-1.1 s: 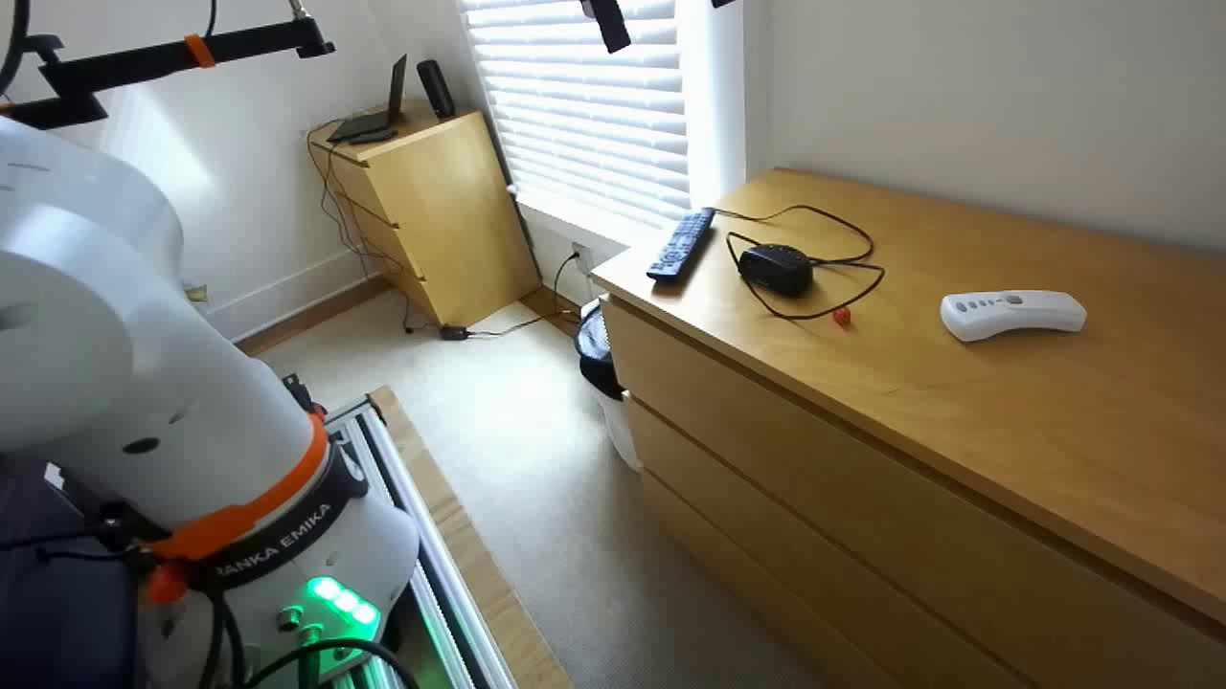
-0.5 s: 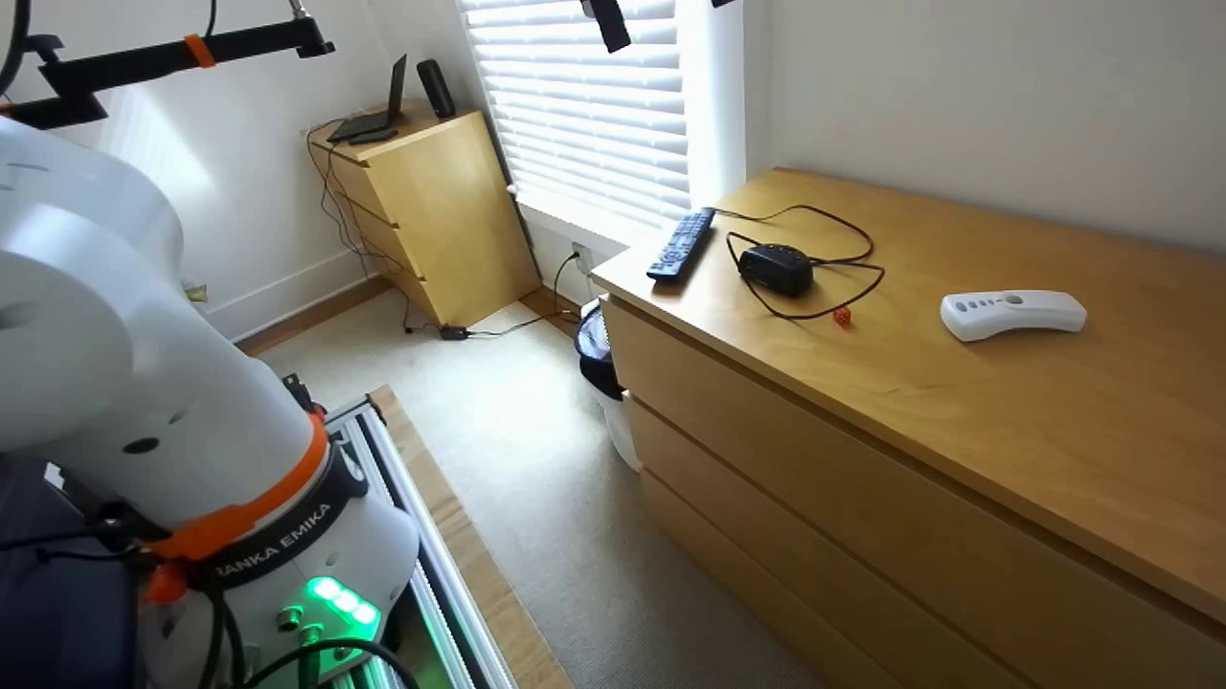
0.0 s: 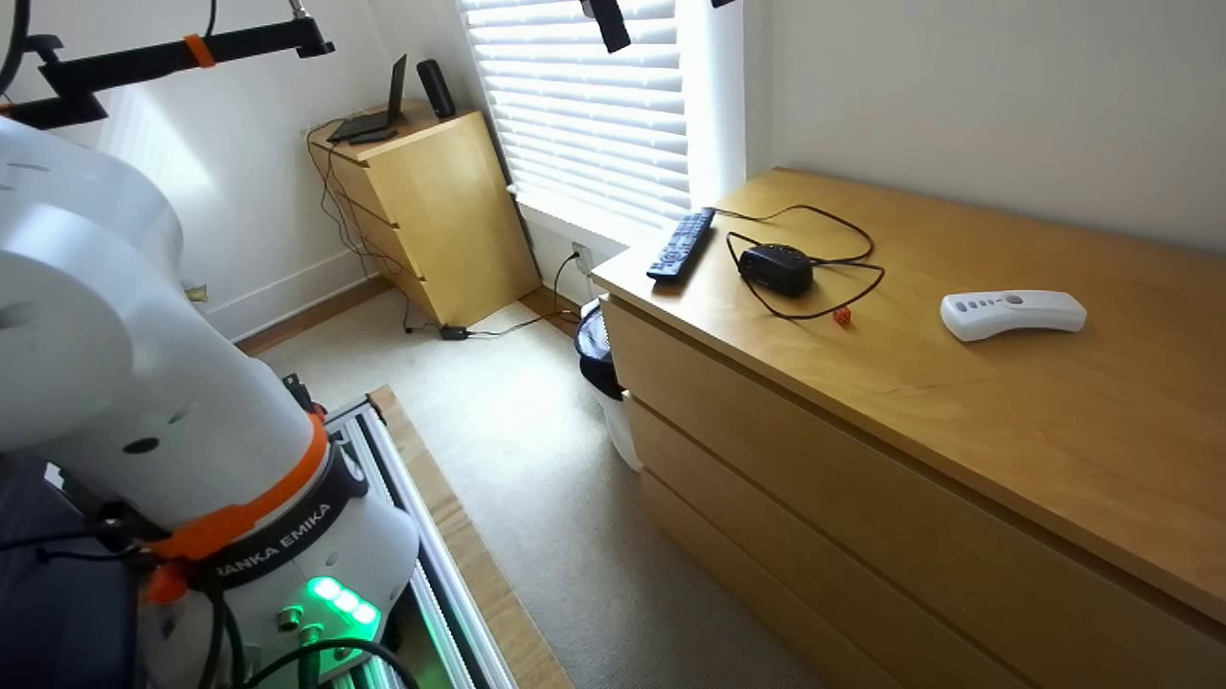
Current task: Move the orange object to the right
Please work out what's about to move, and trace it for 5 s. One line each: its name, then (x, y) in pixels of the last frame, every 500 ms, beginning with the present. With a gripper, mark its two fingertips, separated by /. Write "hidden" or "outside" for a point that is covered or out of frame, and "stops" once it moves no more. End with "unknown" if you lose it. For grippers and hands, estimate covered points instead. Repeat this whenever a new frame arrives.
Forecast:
gripper: (728, 3)/(628, 49) (804, 104)/(689, 120) (848, 207)/(740, 214) (875, 259)/(775, 265) (879, 254)/(778, 261) (863, 274)/(770, 277) (870, 291)/(785, 294) (880, 315)/(801, 319) (879, 319)/(807, 328) (869, 320)/(811, 331) (861, 316)/(824, 327)

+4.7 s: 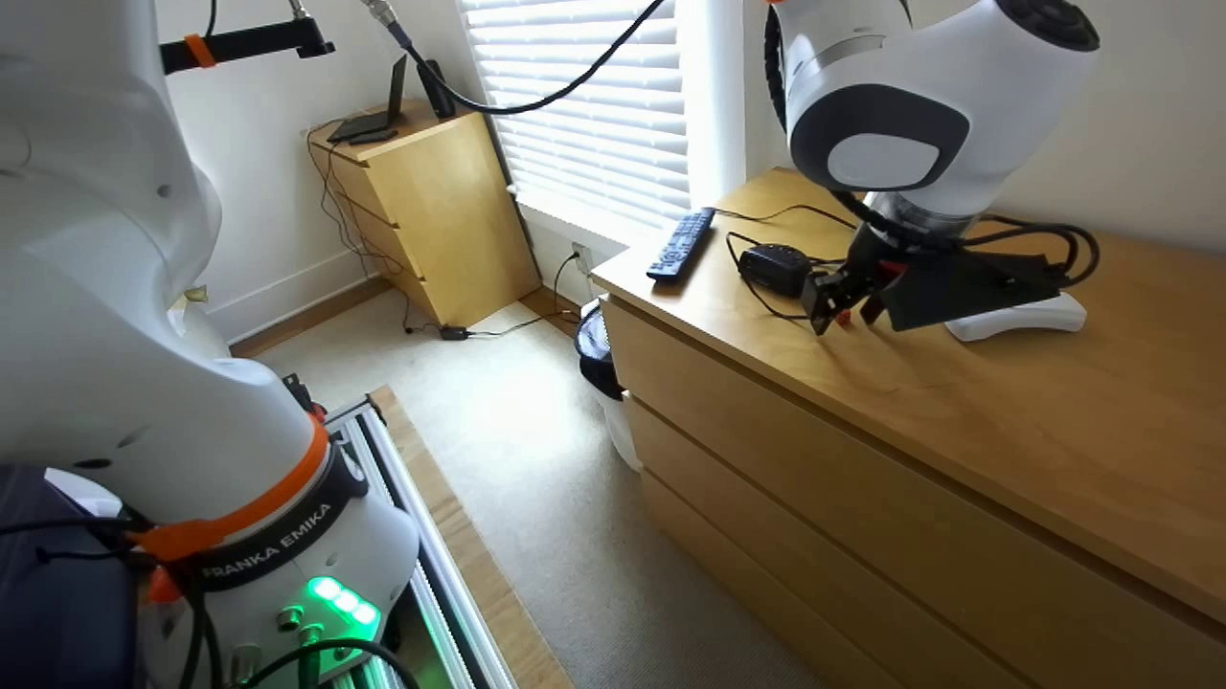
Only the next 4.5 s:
small orange die: (841, 316) (843, 316) (843, 314) (879, 300) (924, 276) (975, 242) (1038, 262) (1036, 312) (1026, 338) (1029, 337)
gripper: (862, 321)/(817, 332) (859, 315)/(824, 325) (842, 315)/(830, 319) (872, 310)/(858, 311) (933, 284)/(915, 283) (984, 247)/(964, 245) (1056, 255)/(1033, 252) (1110, 304)/(1063, 293) (1163, 268)/(1040, 251) (1117, 244)/(991, 223)

